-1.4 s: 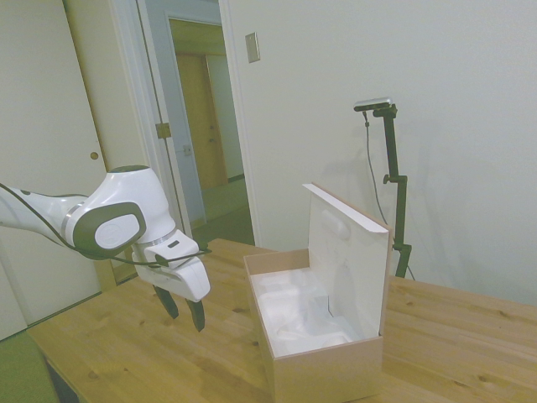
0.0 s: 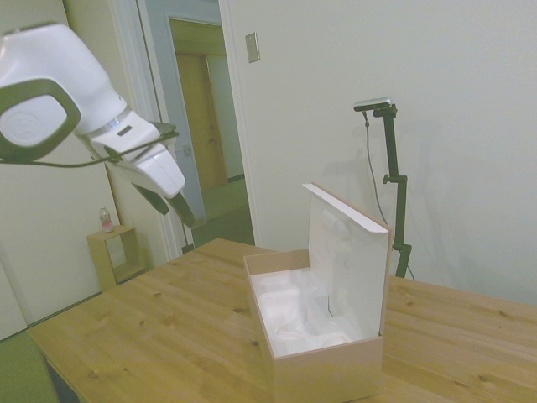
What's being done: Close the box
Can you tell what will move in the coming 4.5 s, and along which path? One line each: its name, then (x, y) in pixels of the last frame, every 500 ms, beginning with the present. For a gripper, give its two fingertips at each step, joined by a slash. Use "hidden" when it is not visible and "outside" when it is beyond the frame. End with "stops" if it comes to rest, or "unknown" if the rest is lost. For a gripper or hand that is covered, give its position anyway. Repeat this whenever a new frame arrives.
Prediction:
gripper: (189, 222)/(165, 210) (224, 176)/(198, 163) (286, 155)/(255, 139) (351, 147)/(316, 132) (393, 141)/(353, 129) (437, 158)/(394, 144) (477, 179)/(429, 164) (485, 199)/(438, 182) (457, 220)/(416, 201) (438, 243)/(395, 217)

